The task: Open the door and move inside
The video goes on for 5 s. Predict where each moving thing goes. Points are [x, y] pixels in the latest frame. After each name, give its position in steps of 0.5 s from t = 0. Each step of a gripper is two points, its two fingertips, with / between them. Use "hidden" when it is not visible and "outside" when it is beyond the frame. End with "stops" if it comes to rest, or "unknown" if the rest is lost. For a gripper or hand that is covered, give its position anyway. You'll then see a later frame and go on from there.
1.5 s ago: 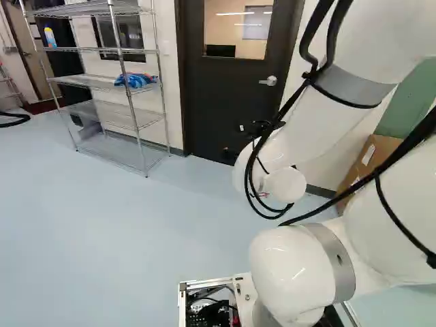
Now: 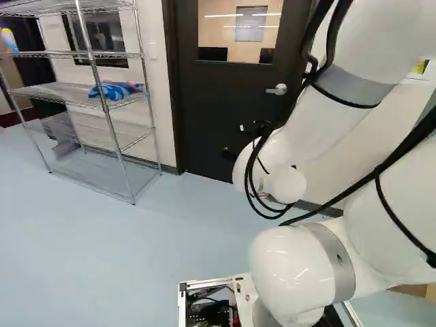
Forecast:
black door with window: [235, 86] [221, 90] [205, 94] [193, 98] [193, 102] stops
robot's right gripper: [226, 148]/[255, 147] [226, 148]/[255, 147] [226, 148]/[255, 147] [226, 148]/[255, 147] [226, 148]/[255, 147] [226, 147]/[255, 146] [225, 136]/[254, 135] [224, 126]/[253, 125] [225, 117]/[254, 116] [226, 107]/[256, 107] [228, 98]/[258, 98]

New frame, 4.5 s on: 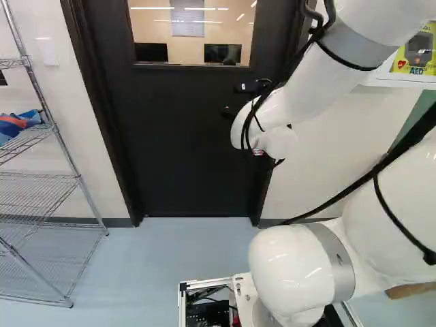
robot's right gripper: [226, 107]/[256, 107] [228, 98]/[258, 98] [231, 90]/[261, 91] [231, 88]/[259, 89] [230, 89]/[258, 90] [228, 95]/[255, 96] [228, 103]/[254, 103] [227, 110]/[253, 110] [227, 117]/[252, 117] [226, 120]/[251, 120] [228, 121]/[254, 121]

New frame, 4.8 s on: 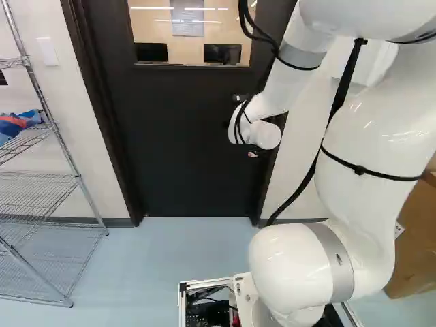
robot's right gripper: [227, 122]/[252, 122] [229, 119]/[256, 119] [230, 112]/[257, 112] [230, 104]/[258, 104] [231, 96]/[260, 96] [232, 93]/[260, 94] [233, 92]/[261, 93] [233, 95]/[260, 96] [233, 103]/[258, 103] [232, 110]/[257, 110] [233, 113]/[257, 114]

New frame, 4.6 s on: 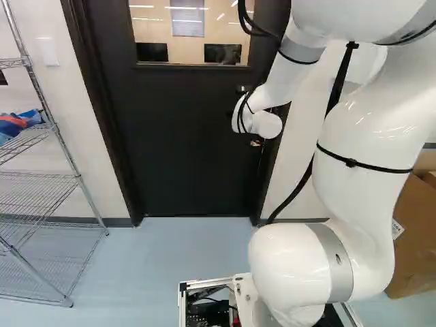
robot's right gripper: [232, 111]/[257, 112] [233, 113]/[258, 114] [240, 110]/[263, 115] [243, 108]/[266, 116] [241, 106]/[262, 114] [238, 104]/[259, 111] [235, 103]/[256, 110] [234, 102]/[253, 109] [230, 103]/[251, 109] [214, 105]/[236, 107] [202, 106]/[223, 105]

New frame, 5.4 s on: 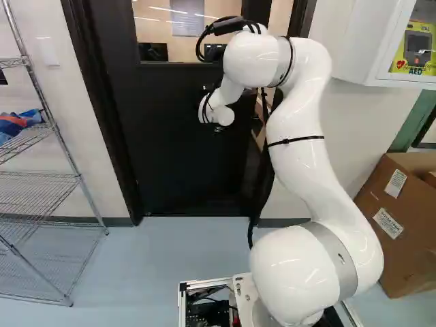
robot's right gripper: [198, 104]/[218, 103] [194, 103]/[214, 102] [194, 103]/[215, 102] [196, 106]/[217, 104] [199, 108]/[221, 107] [201, 111]/[224, 109] [204, 115]/[228, 112] [208, 119]/[232, 116] [214, 122]/[240, 119] [222, 126]/[249, 123] [225, 127]/[253, 124]

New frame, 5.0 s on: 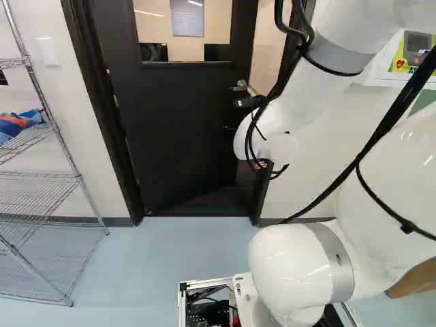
black door with window: [181, 96] [181, 96] [186, 97] [193, 97] [198, 99] [201, 101] [205, 104] [209, 106] [213, 109] [218, 112] [219, 112]

